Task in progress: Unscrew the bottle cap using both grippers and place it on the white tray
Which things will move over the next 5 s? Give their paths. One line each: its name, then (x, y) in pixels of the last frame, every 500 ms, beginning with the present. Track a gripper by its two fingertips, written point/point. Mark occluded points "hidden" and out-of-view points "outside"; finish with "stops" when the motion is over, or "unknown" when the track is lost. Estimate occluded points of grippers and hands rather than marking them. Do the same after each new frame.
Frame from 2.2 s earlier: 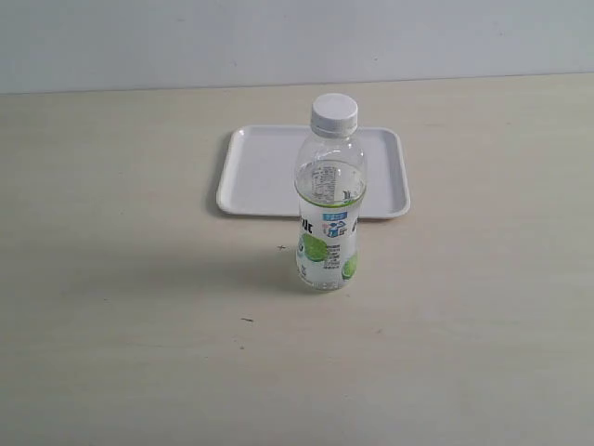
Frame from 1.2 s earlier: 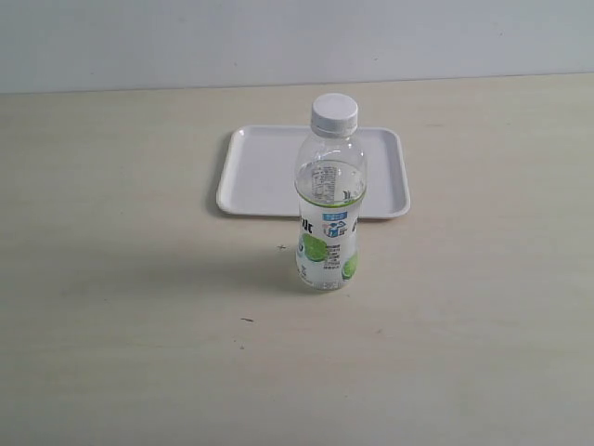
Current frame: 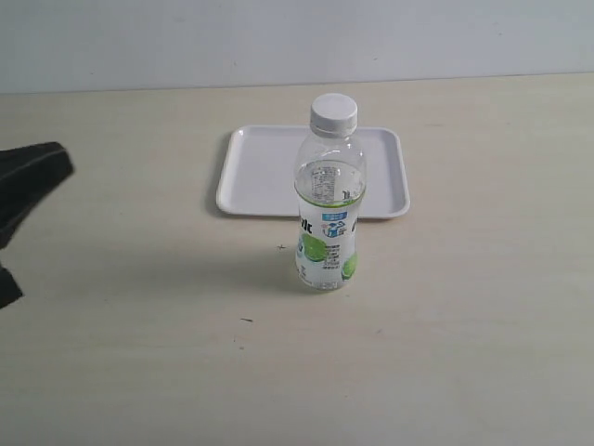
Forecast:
clear bottle with lime label: (329, 203) (329, 203) (329, 203) (329, 203) (331, 203) (333, 205) (336, 206) (337, 211) stops
white bottle cap: (334, 112) (334, 112) (334, 112) (334, 112) (336, 113) (338, 115) (341, 117) (343, 122) stops
robot's left gripper: (76, 159)/(76, 159) (184, 224)/(199, 271) (267, 204)/(292, 257) (294, 193)/(324, 253) (306, 196)/(335, 253) (321, 216)/(344, 277) (345, 222)/(366, 283) (347, 226)/(366, 276) (351, 232)/(367, 282) (352, 235)/(368, 283) (350, 228)/(368, 274)

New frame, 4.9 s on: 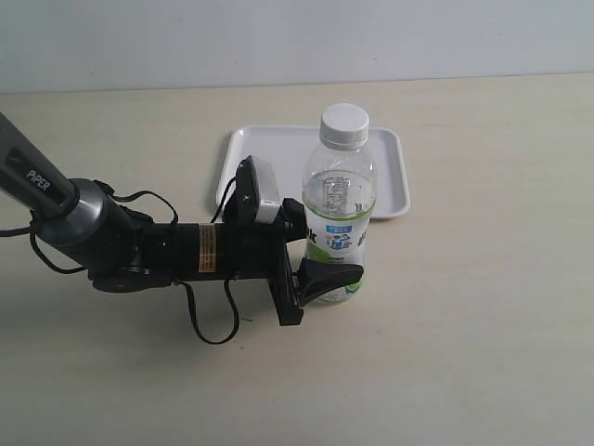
clear bottle with lime label: (339, 214) (339, 213) (339, 213) (339, 213) (339, 213) (339, 216) (340, 216) (337, 214) (327, 212) (330, 208) (330, 202)
white bottle cap: (344, 125) (344, 124) (344, 124) (344, 124) (344, 124) (345, 127) (346, 128) (338, 128) (309, 131) (315, 122) (318, 113)
robot's left gripper: (350, 228)/(367, 274) (347, 219)/(370, 273) (345, 214)/(373, 283) (351, 227)/(367, 269) (346, 214)/(372, 278) (350, 224)/(369, 287) (351, 230)/(366, 279) (350, 225)/(366, 273) (356, 212)/(371, 259) (356, 216)/(371, 260) (357, 208)/(373, 251)

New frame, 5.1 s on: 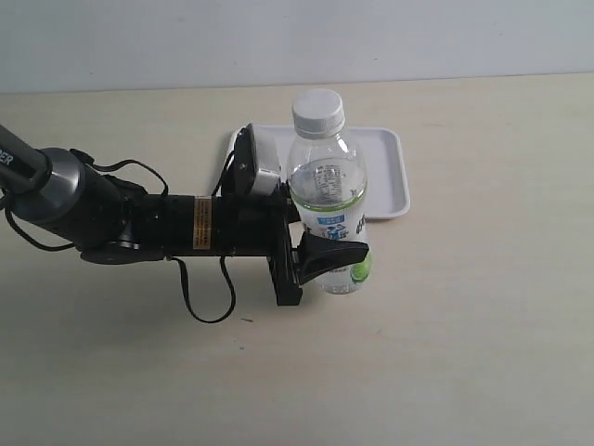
clear bottle with lime label: (330, 201) (329, 216) (333, 216) (335, 216) (334, 215) (334, 214) (331, 210) (336, 191) (337, 200) (338, 217) (338, 216)
white bottle cap: (318, 111) (329, 129) (336, 130) (340, 129) (339, 127) (338, 125) (336, 122) (341, 92) (345, 104) (349, 130) (349, 128)
robot's left gripper: (357, 208)/(373, 252) (348, 220)/(364, 264) (352, 225)/(367, 269) (353, 226)/(366, 270) (342, 229)/(362, 288) (337, 234)/(358, 291) (338, 237)/(357, 285) (345, 224)/(363, 274) (345, 228)/(362, 278) (343, 247)/(356, 301) (343, 246)/(356, 299)

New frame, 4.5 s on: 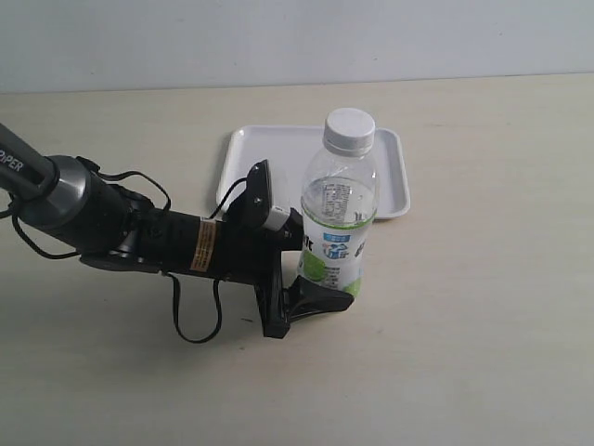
robot's right gripper: outside outside (471, 47)/(514, 44) (339, 114)/(387, 92) (327, 132)/(375, 109) (325, 132)/(369, 112) (324, 138)/(369, 118) (325, 144)/(369, 123) (334, 147)/(359, 123) (349, 157)/(341, 116) (348, 156)/(341, 116)

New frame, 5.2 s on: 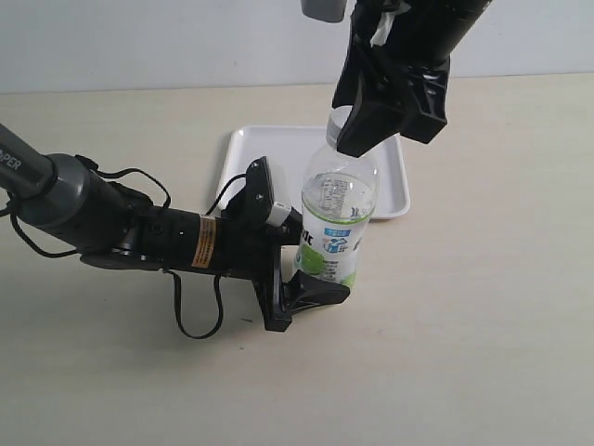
white bottle cap: (352, 128) (352, 128) (352, 128) (352, 128) (351, 128) (351, 128) (348, 129) (336, 130) stops
robot's right gripper: (344, 158)/(340, 114) (338, 163)/(345, 110) (314, 129)/(368, 107) (322, 122)/(388, 113) (321, 131)/(385, 120) (321, 132)/(384, 119) (325, 131)/(376, 121) (339, 124)/(349, 122) (312, 127)/(364, 114) (305, 136)/(360, 125) (308, 139)/(361, 123)

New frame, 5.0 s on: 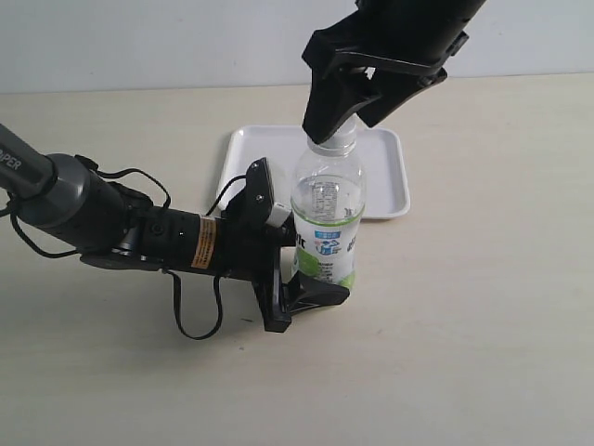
robot's right gripper: (308, 139)/(361, 123) (301, 122)/(354, 91) (298, 128)/(354, 99) (296, 133)/(353, 106) (299, 128)/(358, 101) (310, 144)/(364, 117) (316, 143)/(350, 120) (335, 153)/(324, 111) (339, 155)/(330, 105) (328, 149)/(329, 84) (297, 97)/(366, 78)

